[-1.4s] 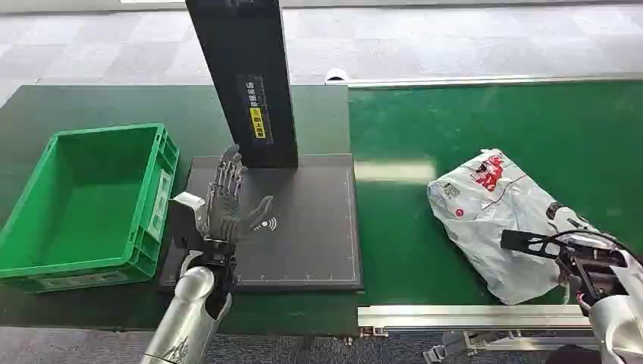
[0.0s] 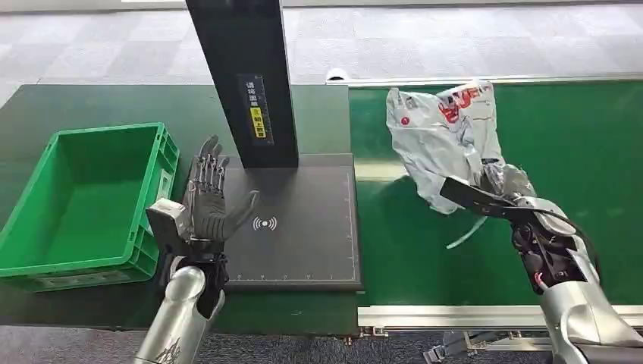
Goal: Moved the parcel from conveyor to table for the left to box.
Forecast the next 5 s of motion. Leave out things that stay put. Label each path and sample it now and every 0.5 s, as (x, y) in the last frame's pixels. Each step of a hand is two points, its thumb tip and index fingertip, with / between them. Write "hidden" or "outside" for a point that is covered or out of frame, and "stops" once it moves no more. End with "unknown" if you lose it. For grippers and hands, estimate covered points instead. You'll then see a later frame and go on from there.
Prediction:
white plastic parcel with red and black print: (447, 147) (405, 85) (312, 170) (284, 223) (279, 233) (281, 227) (282, 228) (279, 229) (278, 231) (252, 214) (218, 192)
left robot hand: (255, 193)/(216, 138) (215, 183)/(156, 133) (187, 171)/(111, 129) (187, 170)/(110, 131) (192, 174)/(118, 134) (209, 180)/(143, 136) (263, 201)/(217, 144) (286, 210)/(263, 166) (285, 218)/(276, 185) (256, 204)/(246, 178) (220, 186)/(207, 165)
right robot hand: (474, 180)/(485, 162) (457, 136)/(469, 119) (375, 197)/(377, 183) (343, 228)/(340, 213) (331, 218)/(325, 198) (325, 202)/(320, 166) (336, 197)/(339, 125) (357, 186)/(371, 103) (354, 193)/(365, 118) (357, 196)/(370, 125) (362, 195)/(380, 128)

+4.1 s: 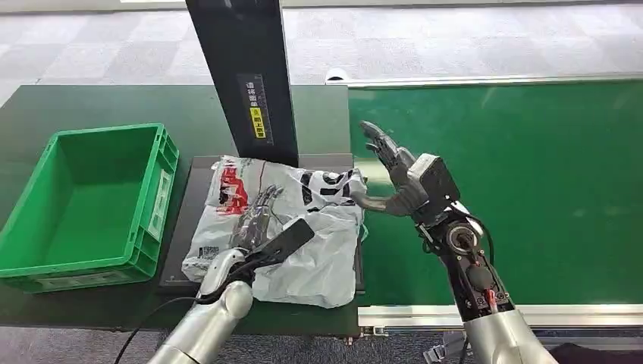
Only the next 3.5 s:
white plastic parcel with red and black print: (278, 231) (245, 209) (212, 187) (176, 173) (131, 186) (95, 196) stops
plain white parcel: hidden hidden hidden (639, 195) (637, 198) (634, 202) (631, 206) (629, 208)
left robot hand: (284, 219)/(278, 188) (248, 201)/(238, 175) (213, 182)/(199, 163) (176, 168)/(160, 154) (139, 174)/(123, 161) (108, 177)/(91, 164) (108, 170)/(76, 146) (110, 159)/(65, 118)
right robot hand: (353, 196)/(362, 123) (358, 195)/(372, 126) (363, 195)/(382, 128) (368, 195)/(391, 132) (367, 201)/(389, 138) (367, 206)/(388, 144) (368, 211)/(389, 148) (375, 213)/(397, 149)

